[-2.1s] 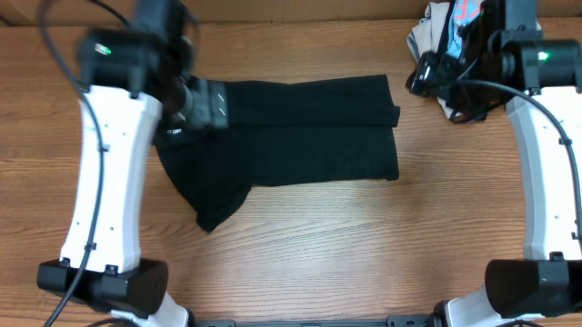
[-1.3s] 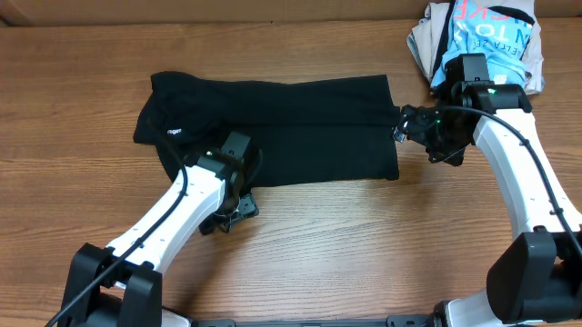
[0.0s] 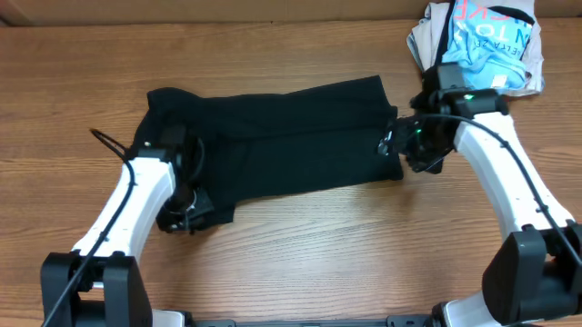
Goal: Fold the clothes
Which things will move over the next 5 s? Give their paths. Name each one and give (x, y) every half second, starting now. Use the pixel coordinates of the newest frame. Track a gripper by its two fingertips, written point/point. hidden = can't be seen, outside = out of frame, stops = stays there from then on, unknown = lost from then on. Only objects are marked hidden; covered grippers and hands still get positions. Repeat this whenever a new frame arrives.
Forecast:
black t-shirt: (257, 148) (257, 146) (257, 146) (258, 158) (253, 142) (252, 139) (251, 139) (244, 140) (291, 144) (294, 144) (286, 144)
robot's left gripper: (191, 225)/(192, 224) (178, 217)/(180, 216) (176, 218)/(177, 217) (172, 225)/(173, 225) (170, 159)/(171, 159) (143, 143)/(184, 125) (138, 151)/(180, 134) (134, 159)/(176, 142) (134, 160)/(177, 143) (141, 160)/(183, 143) (144, 160)/(186, 143)
robot's right gripper: (378, 151)/(410, 164) (376, 177)/(398, 188) (390, 185)/(390, 186) (406, 176)/(407, 176) (406, 138)/(406, 138) (388, 130)/(411, 137) (379, 136)/(407, 140) (370, 141)/(371, 141) (430, 145)/(431, 146) (360, 129)/(361, 129) (314, 150)/(351, 146)

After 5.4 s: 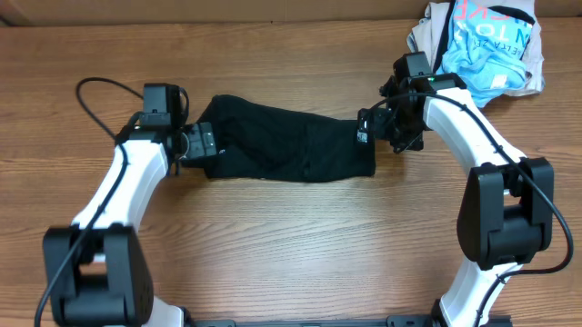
black t-shirt: (280, 144) (278, 144) (276, 144) (282, 147) (289, 150) (291, 150) (287, 148) (286, 148) (293, 137) (358, 52) (433, 3)
robot's left gripper: (164, 149)/(206, 140) (180, 145)/(215, 146) (194, 148)/(195, 148) (161, 129)/(162, 129) (284, 119)/(285, 119) (303, 133)/(341, 155) (218, 68)/(266, 75) (199, 105)/(245, 109) (199, 109)/(245, 113) (195, 107)/(241, 109) (196, 102)/(242, 104)
robot's right gripper: (356, 138)/(394, 144) (354, 138)/(392, 142) (355, 139)/(391, 143) (356, 138)/(390, 143) (420, 89)/(457, 102) (440, 86)/(478, 104) (350, 125)/(387, 129) (309, 156)/(335, 152) (315, 157)/(315, 157) (351, 55)/(352, 55) outside

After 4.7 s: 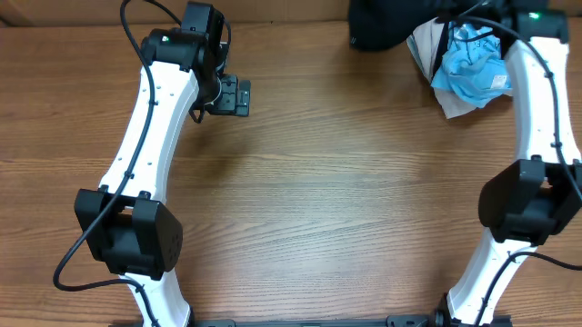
black t-shirt: (388, 13) (451, 10) (484, 27) (505, 36) (509, 37) (509, 41) stops
robot's left gripper: (195, 105)/(241, 107) (196, 100)/(242, 101) (196, 97)/(242, 98) stops
robot's right gripper: outside outside (541, 28)/(541, 30) (545, 23)/(558, 53) outside (482, 22)/(520, 40) (495, 6)/(536, 25) outside outside outside (463, 57)/(525, 58)

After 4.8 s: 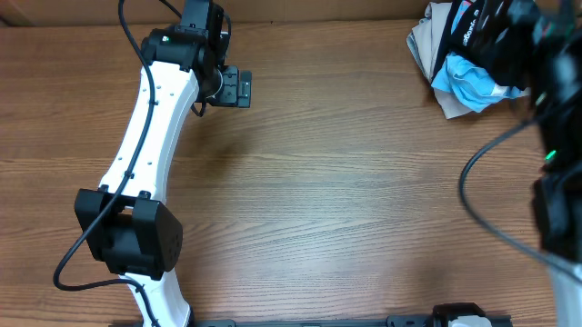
robot's left gripper: (196, 94)/(242, 95) (196, 94)/(242, 95) (196, 94)/(242, 95) (196, 94)/(242, 95) (196, 94)/(242, 95) (196, 94)/(242, 95) (168, 41)/(223, 42) (134, 140)/(187, 137) (148, 181)/(198, 180) (152, 192)/(200, 191) (152, 192)/(200, 191)
robot's right gripper: outside (434, 142)/(486, 141) (421, 175)/(467, 172) (413, 184)/(458, 181) stops

